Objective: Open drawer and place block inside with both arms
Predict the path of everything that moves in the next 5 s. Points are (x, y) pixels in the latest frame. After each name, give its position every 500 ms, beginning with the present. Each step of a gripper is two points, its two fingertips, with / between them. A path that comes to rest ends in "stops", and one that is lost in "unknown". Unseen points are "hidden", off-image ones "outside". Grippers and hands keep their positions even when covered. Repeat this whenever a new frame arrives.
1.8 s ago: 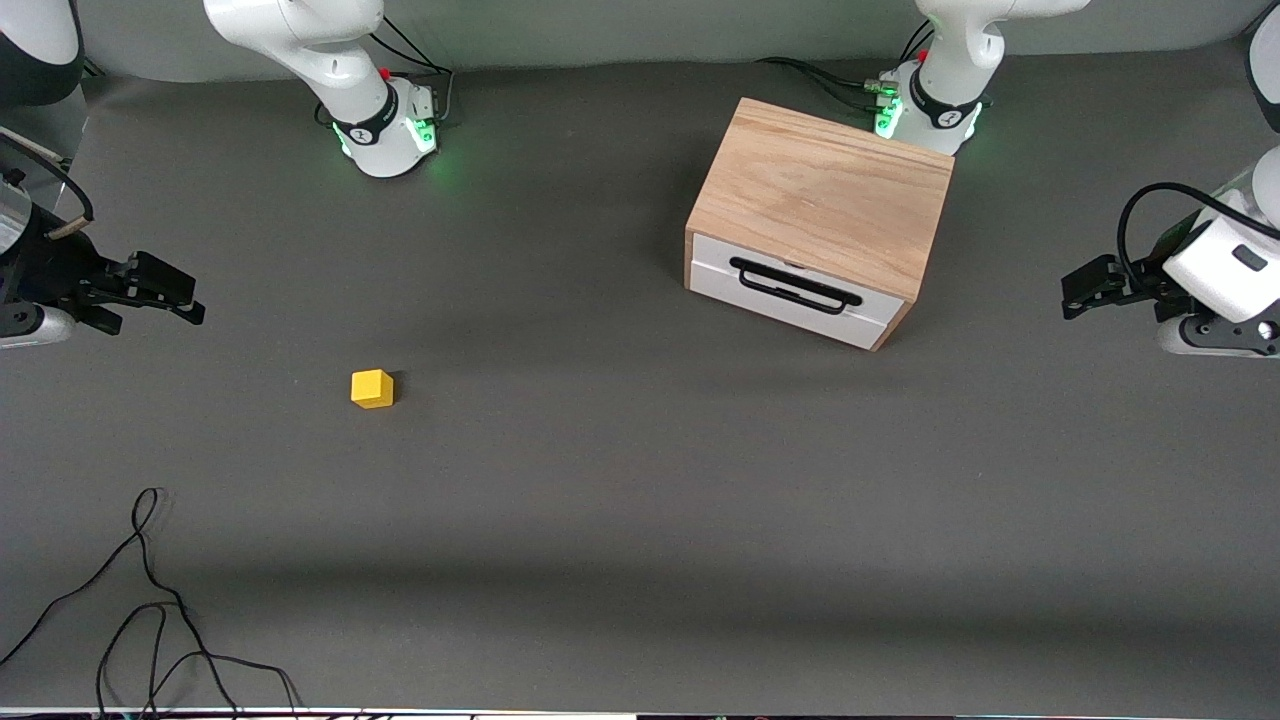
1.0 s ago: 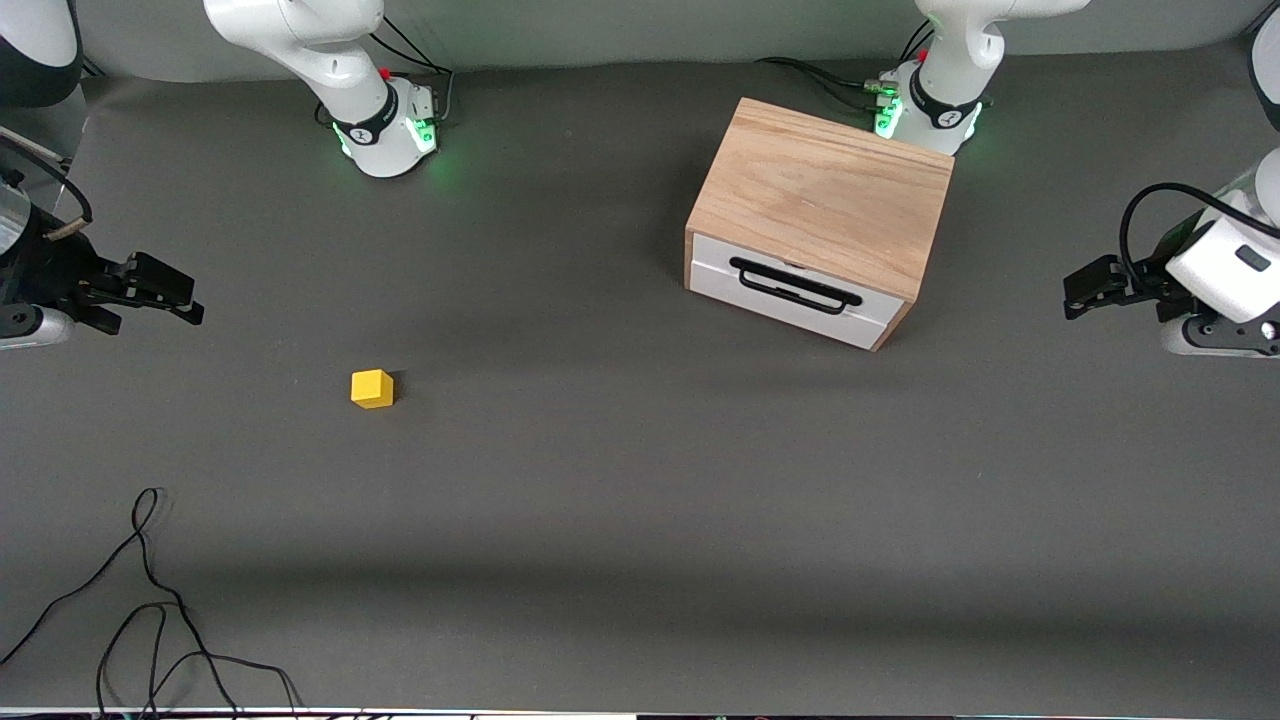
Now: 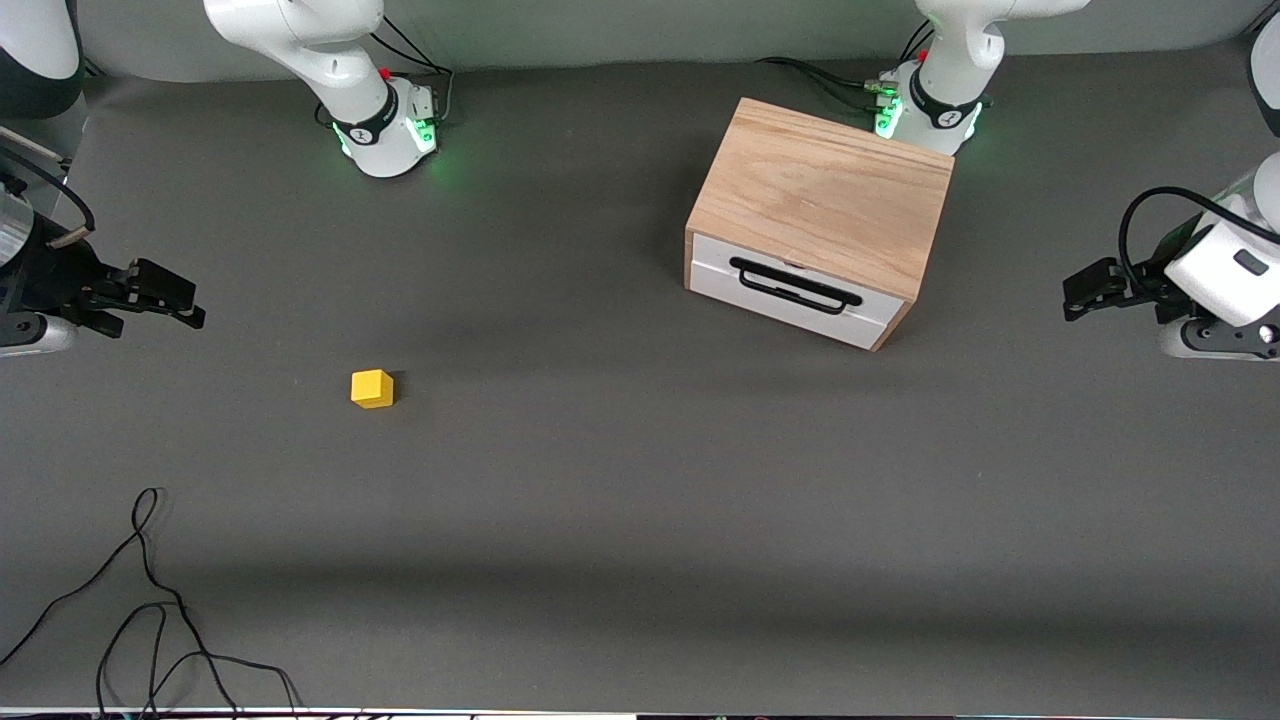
robot's left gripper: (1071, 313)/(1157, 315) (1070, 312)/(1156, 315) (1045, 311)/(1130, 317) (879, 290)/(954, 267) (770, 293)/(819, 244) (766, 302)/(800, 245) (775, 300)/(804, 243) (769, 323)/(795, 270) (766, 332)/(790, 280) stops
robot's right gripper: (125, 330)/(201, 322) (127, 330)/(202, 322) (137, 334)/(212, 326) (169, 349)/(240, 341) (177, 348)/(247, 340) (194, 348)/(264, 338) stops

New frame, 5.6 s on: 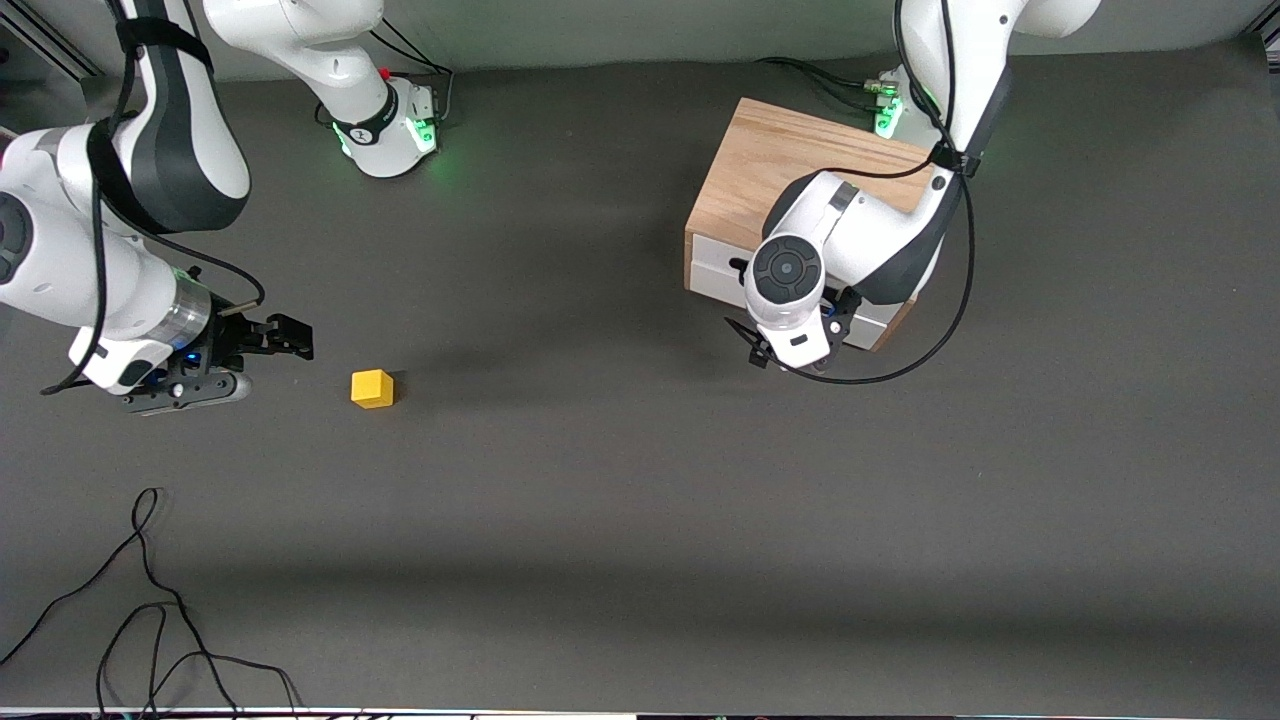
white-fronted wooden drawer with black handle: (812, 244) (812, 245) (812, 247) (808, 254) (804, 264) (796, 282) (789, 297) (782, 313) (777, 321) stops
robot's left gripper: (765, 347)/(787, 297) (766, 349)/(788, 299) (773, 355)/(794, 304) (769, 362)/(790, 310) (761, 375)/(782, 323) (749, 395)/(770, 343) (736, 415)/(758, 363) (732, 423)/(753, 370) (719, 442)/(741, 389) (723, 475)/(744, 419) (854, 462)/(892, 405)
robot's right gripper: (244, 364)/(308, 353) (245, 361)/(310, 350) (257, 358)/(321, 346) (283, 362)/(343, 351) (305, 366)/(361, 356) (321, 383)/(375, 373) (327, 390)/(379, 381) (333, 396)/(384, 388) (345, 396)/(392, 389) (356, 398)/(386, 394) (343, 406)/(374, 401)

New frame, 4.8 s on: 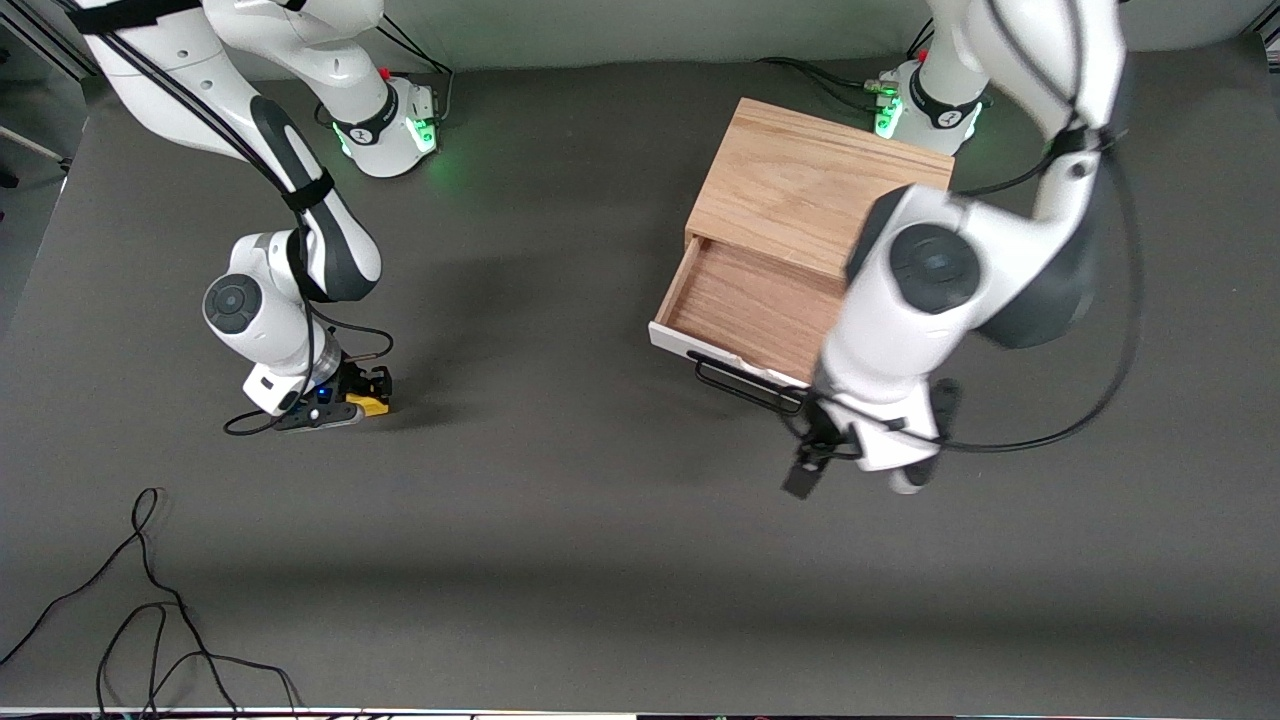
yellow block: (368, 396) (413, 361) (457, 327) (554, 289) (642, 268) hidden hidden hidden hidden (742, 314) (742, 314)
robot's left gripper: (796, 482)/(826, 423) (959, 422)/(1011, 373) (1034, 359)/(1105, 334) (1063, 324)/(1147, 323) (1068, 317)/(1154, 323) (1062, 318)/(1148, 324) (1073, 318)/(1160, 324) (1072, 311)/(1160, 319) stops
robot's right gripper: (353, 405)/(382, 400) (319, 396)/(353, 392) (377, 347)/(416, 348) (544, 276)/(583, 285) (679, 269)/(717, 275) (703, 302)/(738, 308) (716, 306)/(750, 311) (716, 310)/(748, 316) (720, 306)/(761, 312) (710, 295)/(772, 304) (596, 333)/(667, 347)

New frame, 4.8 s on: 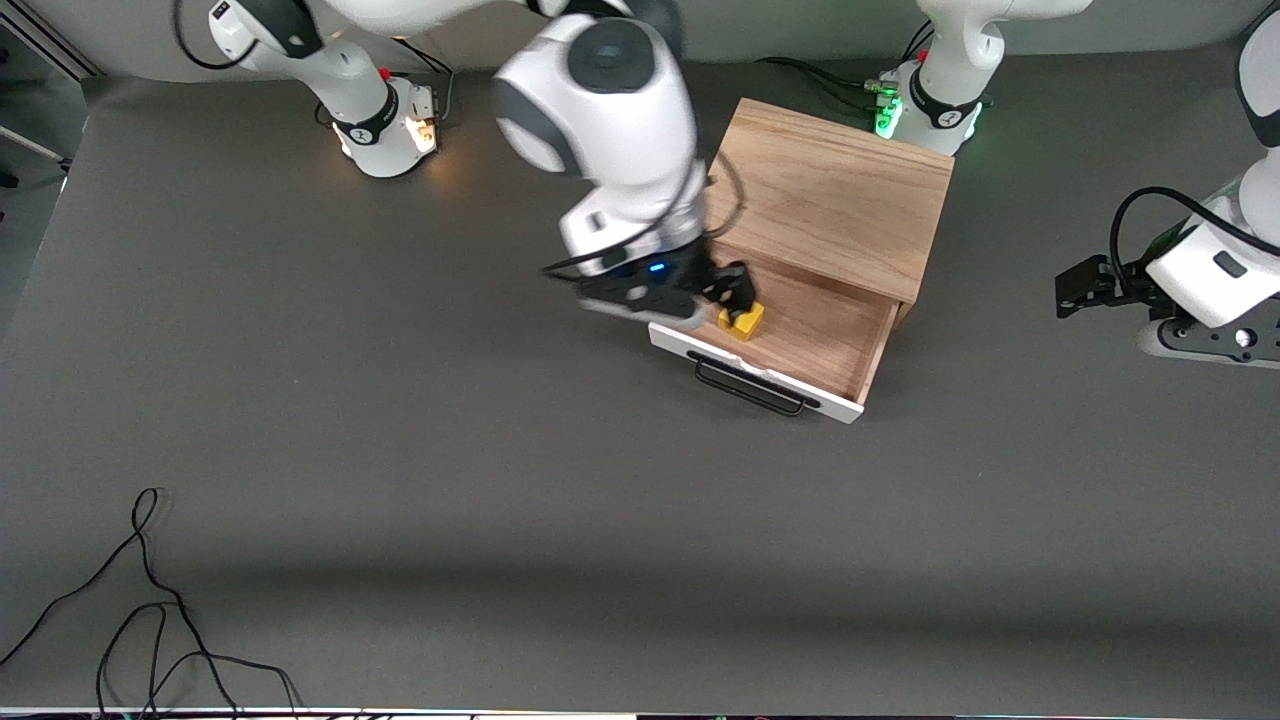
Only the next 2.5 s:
robot's right gripper: (666, 305)/(734, 319) (489, 343)/(564, 355) (272, 352)/(350, 353) (184, 347)/(258, 348) (186, 346)/(257, 345) (169, 349)/(240, 345)

